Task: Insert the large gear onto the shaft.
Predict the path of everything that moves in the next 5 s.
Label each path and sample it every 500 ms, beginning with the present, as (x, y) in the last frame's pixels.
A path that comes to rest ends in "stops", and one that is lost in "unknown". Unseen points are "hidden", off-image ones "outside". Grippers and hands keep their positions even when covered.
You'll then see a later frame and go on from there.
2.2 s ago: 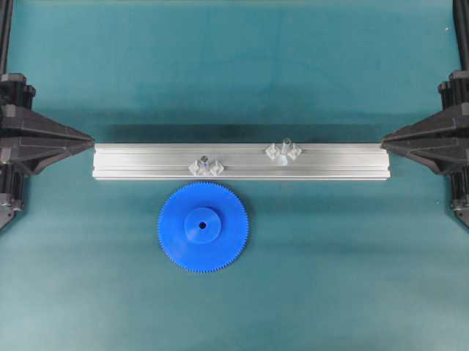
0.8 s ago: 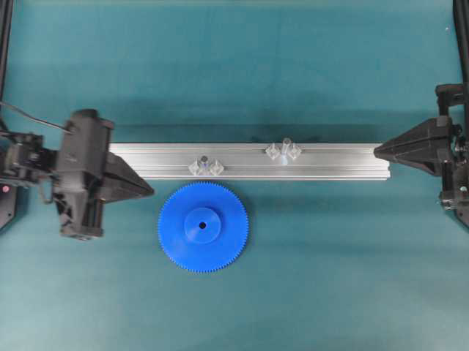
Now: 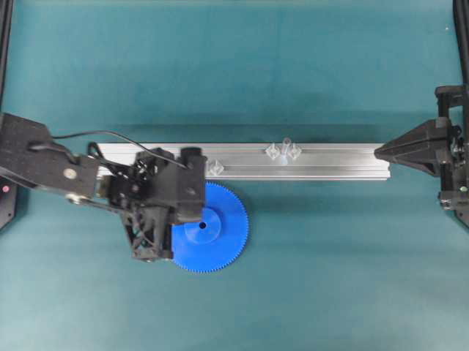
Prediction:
robot's left gripper: (184, 215) (199, 222) (203, 224) (205, 226) stops

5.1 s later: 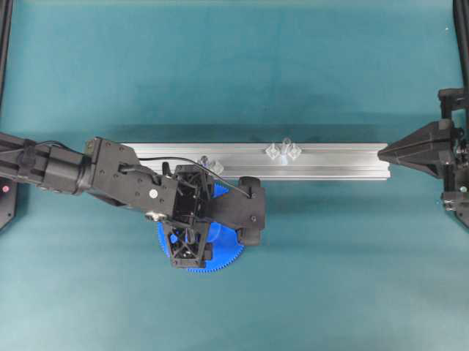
large blue gear: (203, 227) (203, 227) (203, 227) (202, 227) (208, 226) (226, 207) (252, 179) (283, 155) (296, 140) (295, 136) (290, 141)
robot's left gripper: (206, 228) (207, 228) (206, 228) (207, 228) (209, 226) (225, 219) (246, 171) (277, 142) (302, 134) (300, 133) (291, 137)

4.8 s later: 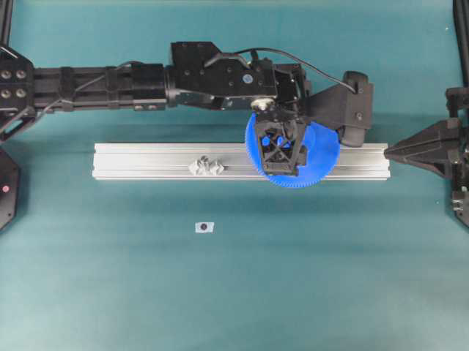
large blue gear: (292, 140) (287, 141) (287, 140) (287, 139) (287, 139) (287, 139) (288, 139) (286, 146) stops

